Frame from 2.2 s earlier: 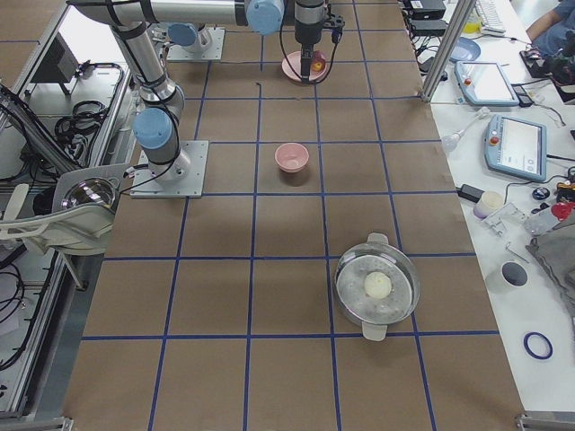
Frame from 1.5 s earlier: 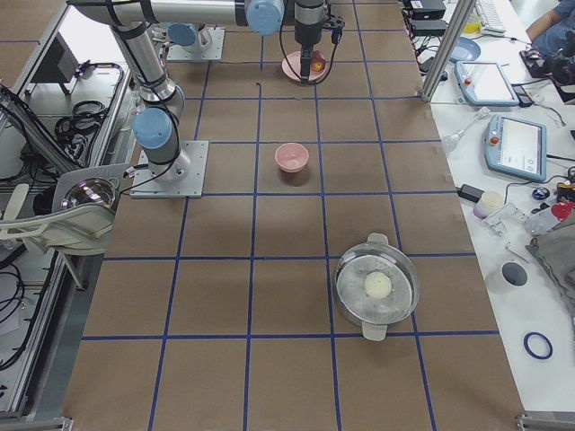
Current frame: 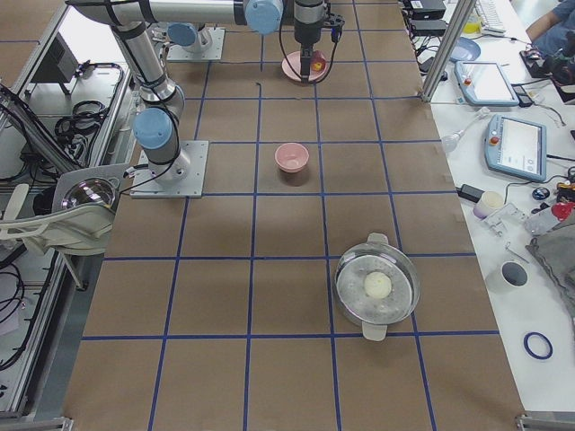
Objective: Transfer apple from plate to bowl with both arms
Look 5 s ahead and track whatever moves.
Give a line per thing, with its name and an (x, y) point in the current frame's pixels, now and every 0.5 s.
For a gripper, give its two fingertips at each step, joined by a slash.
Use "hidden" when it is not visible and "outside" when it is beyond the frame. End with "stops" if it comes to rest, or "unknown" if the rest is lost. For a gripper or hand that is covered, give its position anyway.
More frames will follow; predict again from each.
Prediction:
small pink bowl: (291, 157) (291, 157) (291, 157) (291, 157) (291, 157) (291, 157) (291, 157) (290, 156) (292, 145) (292, 134) (291, 123)
left gripper: (305, 81)/(305, 75) (308, 84)/(308, 79) (311, 88)/(311, 83) (312, 120)/(312, 114) (313, 159)/(313, 153) (306, 170)/(306, 163) (297, 175)/(298, 168) (294, 171)/(295, 167) (294, 160)/(295, 157) (295, 148)/(296, 145) (295, 137)/(296, 133)
right gripper: (311, 31)/(311, 26) (312, 33)/(312, 28) (314, 35)/(314, 29) (317, 42)/(317, 36) (320, 51)/(320, 45) (320, 58)/(320, 52) (320, 65)/(320, 59) (320, 66)/(320, 59) (322, 62)/(322, 57) (322, 58)/(322, 53) (321, 54)/(321, 49)

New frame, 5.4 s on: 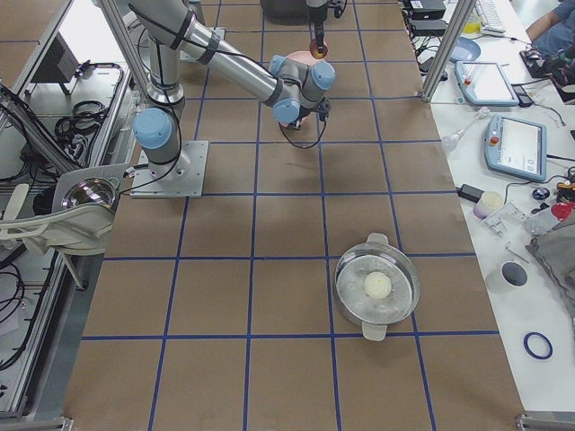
red-yellow apple: (318, 48) hidden hidden (300, 91) (295, 105) (293, 107) (292, 110) stops
left gripper: (296, 128)/(296, 124) (312, 123)/(313, 117) (325, 117)/(325, 111) (329, 113)/(329, 107) (324, 115)/(324, 109) (324, 114)/(324, 108) (324, 113)/(324, 107) (323, 111)/(323, 105) (318, 99)/(318, 93) (313, 87)/(313, 81) (312, 82)/(312, 77)
right gripper: (321, 51)/(321, 46) (316, 56)/(316, 51) (311, 69)/(311, 63) (304, 94)/(304, 88) (297, 108)/(297, 101) (298, 107)/(298, 100) (298, 106)/(298, 99) (299, 103)/(299, 96) (305, 75)/(305, 68) (312, 47)/(312, 41) (312, 39)/(312, 33)

